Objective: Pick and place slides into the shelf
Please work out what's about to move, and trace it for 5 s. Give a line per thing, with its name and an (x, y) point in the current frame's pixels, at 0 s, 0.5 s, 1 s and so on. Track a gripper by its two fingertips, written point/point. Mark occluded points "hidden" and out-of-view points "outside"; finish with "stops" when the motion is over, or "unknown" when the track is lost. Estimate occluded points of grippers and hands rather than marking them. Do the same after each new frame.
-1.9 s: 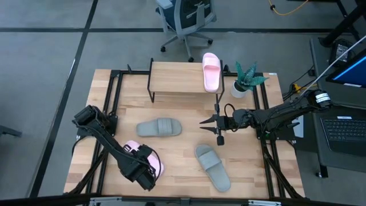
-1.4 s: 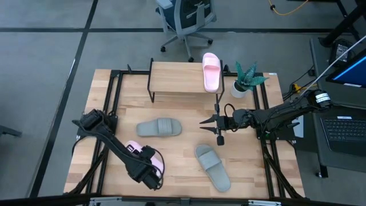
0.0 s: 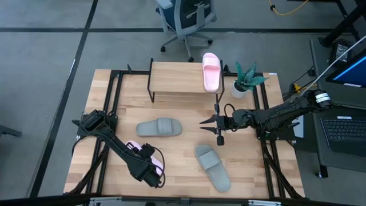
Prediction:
pink slide sandal: (144, 158) (144, 158) (144, 158) (144, 158) (144, 157) (144, 157) (144, 157) (143, 157) (145, 156) (153, 155) (160, 142)
robot's left gripper: (136, 153)/(141, 158) (133, 154)/(138, 159) (133, 154)/(138, 159) (134, 155)/(137, 158) (136, 154)/(138, 156) (136, 154)/(138, 156) (137, 155)/(138, 156) (137, 155)/(137, 155) (139, 154)/(139, 154) (151, 153)/(151, 153) (156, 137)/(156, 137)
robot's right gripper: (200, 128)/(200, 124) (200, 128)/(200, 124) (200, 128)/(200, 124) (200, 128)/(200, 124) (200, 128)/(200, 124) (200, 128)/(200, 124) (200, 128)/(200, 124) (200, 128)/(200, 124) (200, 128)/(200, 124) (205, 127)/(204, 123) (222, 129)/(221, 125)

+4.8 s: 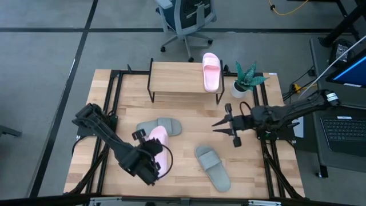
pink slide sandal: (158, 151) (162, 129) (168, 111) (175, 96) (182, 81) (185, 77) (188, 73) (191, 70) stops
robot's left gripper: (155, 144)/(155, 144) (160, 123)/(160, 123) (163, 105)/(163, 105) (176, 86)/(176, 86) (178, 72)/(178, 72) (182, 68)/(182, 68) (188, 60)/(188, 60) (190, 58)/(190, 58) (190, 59)/(190, 59) stops
robot's right gripper: (214, 131)/(213, 127) (233, 125)/(232, 121) (235, 128)/(234, 124) stops

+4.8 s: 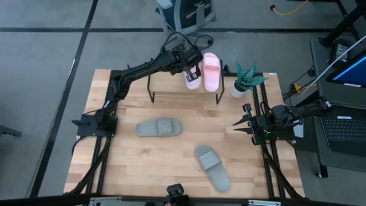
robot's left gripper: (190, 61)/(190, 61) (191, 63)/(191, 63) (192, 64)/(192, 64) (193, 65)/(193, 65) (194, 66)/(194, 66) (195, 65)/(197, 68) (196, 64)/(198, 68) (195, 66)/(195, 67) (186, 74)/(187, 74) (200, 100)/(200, 100) (191, 114)/(191, 114)
robot's right gripper: (234, 130)/(233, 126) (234, 130)/(233, 126) (234, 130)/(233, 126) (234, 130)/(233, 126) (234, 130)/(233, 126) (234, 130)/(233, 126) (234, 130)/(232, 127) (233, 131)/(232, 127) (233, 131)/(232, 127) (236, 134)/(234, 130) (237, 137)/(235, 133)

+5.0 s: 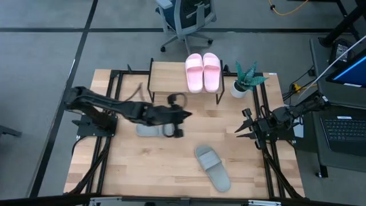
robot's left gripper: (191, 114)/(191, 114) (169, 117)/(169, 117) (163, 119)/(163, 119) (163, 119)/(163, 119) (163, 119)/(163, 119) (163, 119)/(163, 119) (163, 119)/(163, 119) (163, 119)/(163, 119) (164, 123)/(164, 123) (163, 128)/(163, 128) (163, 128)/(163, 128)
robot's right gripper: (237, 137)/(235, 133) (236, 137)/(234, 133) (233, 138)/(232, 134) (232, 138)/(231, 134) (225, 142)/(223, 138) (224, 142)/(223, 138) (225, 142)/(223, 138) (224, 142)/(223, 138) (224, 142)/(223, 138) (223, 141)/(221, 137) (221, 138)/(220, 134)

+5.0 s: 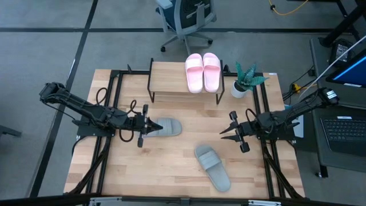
robot's left gripper: (163, 128)/(163, 128) (163, 128)/(163, 128) (163, 128)/(163, 128) (163, 128)/(163, 128) (163, 128)/(163, 128) (163, 128)/(163, 128) (163, 128)/(163, 128) (163, 127)/(163, 128) (164, 120)/(164, 120) (165, 117)/(165, 117) (165, 116)/(165, 116)
robot's right gripper: (221, 138)/(220, 134) (221, 137)/(220, 133) (211, 135)/(211, 131) (197, 139)/(196, 135) (190, 131)/(189, 128) (187, 127)/(187, 124) (181, 123)/(180, 120) (180, 126)/(180, 123) (193, 124)/(193, 124) (215, 123)/(215, 123) (217, 126)/(217, 125)

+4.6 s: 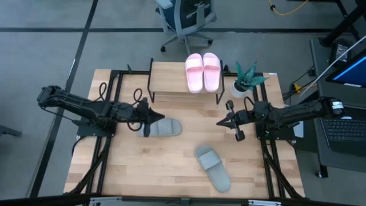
robot's left gripper: (165, 116)/(165, 116) (165, 116)/(165, 116) (164, 110)/(164, 110) (164, 110)/(164, 112) (163, 110)/(165, 115) (169, 116)/(170, 120) (172, 119)/(172, 123) (177, 120)/(178, 125) (163, 122)/(165, 126) (154, 129)/(156, 132) (157, 129)/(160, 132)

